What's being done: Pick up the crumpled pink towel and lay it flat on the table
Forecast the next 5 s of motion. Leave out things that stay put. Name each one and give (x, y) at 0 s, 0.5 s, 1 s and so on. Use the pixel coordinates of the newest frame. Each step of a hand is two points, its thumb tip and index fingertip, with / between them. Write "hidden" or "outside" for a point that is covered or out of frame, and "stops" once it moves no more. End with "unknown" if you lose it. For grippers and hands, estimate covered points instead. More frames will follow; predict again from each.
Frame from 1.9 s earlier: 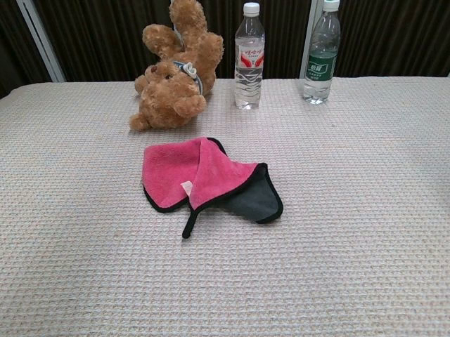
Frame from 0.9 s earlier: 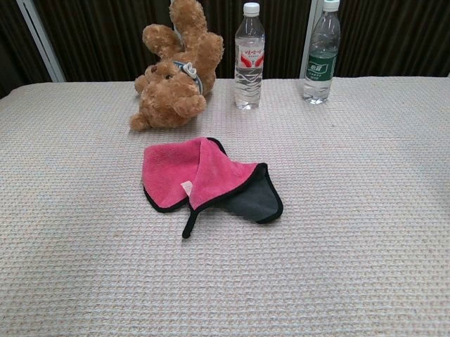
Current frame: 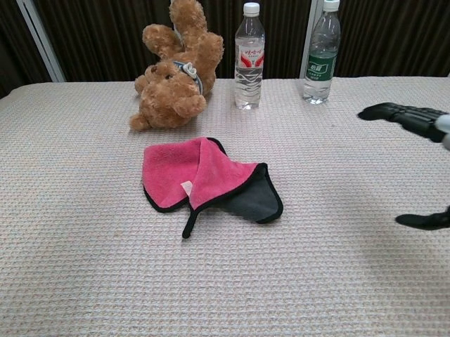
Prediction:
pink towel with black trim: (209, 180) (209, 180) (209, 180) (209, 180) (209, 179) (209, 179) (209, 178) (209, 178) (211, 175) (229, 152) (253, 113)
right robot hand: (396, 220)/(358, 115) (281, 239)/(250, 145) (226, 232)/(207, 147) (204, 219)/(190, 149) (202, 206)/(192, 137) (205, 191)/(197, 129) (212, 177)/(205, 144) (214, 171)/(210, 160) (223, 154)/(218, 146) (261, 77)/(254, 69) outside

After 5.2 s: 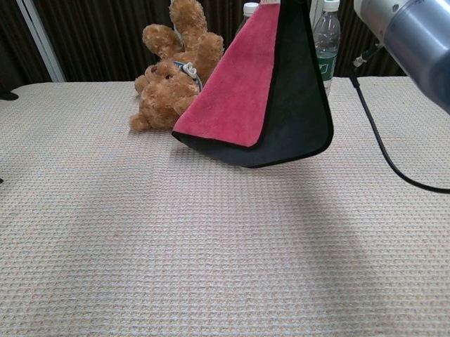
pink towel with black trim: (262, 95) (270, 70) (283, 48) (281, 42) (257, 51) (249, 55) (244, 51) (242, 52) (247, 54) (245, 56) (248, 60)
left robot hand: (2, 180)/(18, 97) (83, 143)/(88, 63) (120, 132)/(124, 51) (145, 121)/(146, 37) (187, 108)/(184, 18) (206, 116)/(205, 25) (209, 124)/(212, 35) (212, 119)/(213, 27) (214, 110)/(212, 19) (201, 91)/(193, 6) (179, 83)/(175, 29)

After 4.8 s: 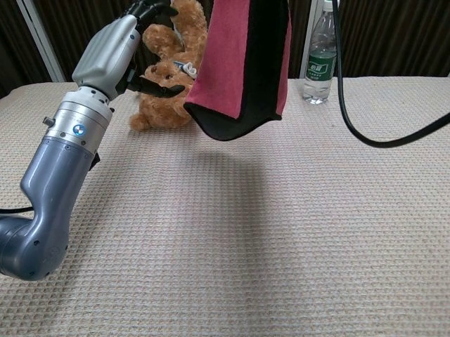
pink towel with black trim: (241, 59) (259, 61) (257, 74) (264, 79) (258, 63) (239, 58) (241, 61) (237, 61) (236, 51) (256, 62) (268, 67)
left robot hand: (184, 87)/(177, 13) (172, 78)/(171, 54) (191, 109)/(213, 51) (199, 114)/(236, 36) (190, 103)/(231, 18) (190, 109)/(239, 28) (206, 115)/(262, 38) (208, 125)/(259, 62) (165, 132)/(210, 83) (161, 126)/(199, 71) (172, 143)/(205, 84)

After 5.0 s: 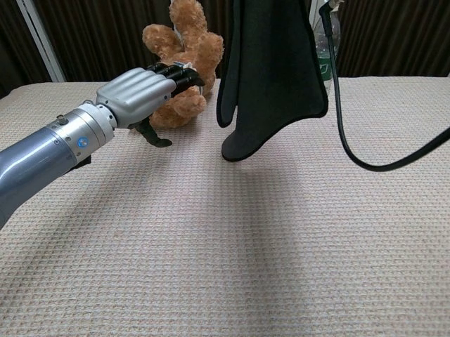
pink towel with black trim: (268, 67) (260, 72) (262, 74) (255, 76) (256, 76) (254, 77) (252, 78) (261, 84) (262, 85) (262, 76) (269, 92)
left robot hand: (172, 143)/(205, 84) (186, 139)/(202, 59) (218, 118)/(208, 30) (242, 134)/(225, 51) (225, 129)/(218, 53) (207, 120)/(198, 86) (197, 112)/(187, 104) (188, 90)/(180, 85) (191, 45)/(184, 38) (202, 17)/(194, 9) (202, 51)/(194, 42)

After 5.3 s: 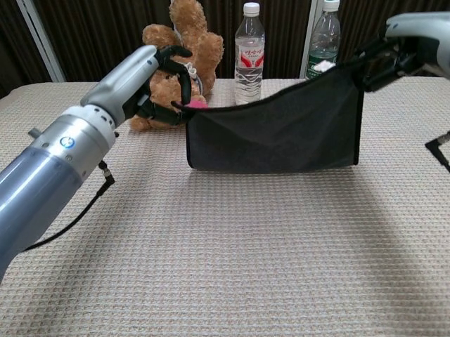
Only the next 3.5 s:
pink towel with black trim: (277, 129) (274, 162) (266, 181) (263, 195) (264, 208) (265, 222) stops
left robot hand: (193, 112)/(186, 105) (178, 165)/(170, 157) (172, 200)/(163, 191) (171, 225)/(163, 216) (173, 249)/(171, 230) (157, 266)/(179, 203) (91, 215)/(119, 134) outside
right robot hand: (354, 74)/(349, 66) (365, 152)/(357, 143) (372, 194)/(363, 184) (371, 222)/(362, 209) (370, 251)/(357, 226) (380, 281)/(348, 211) (427, 249)/(389, 170) outside

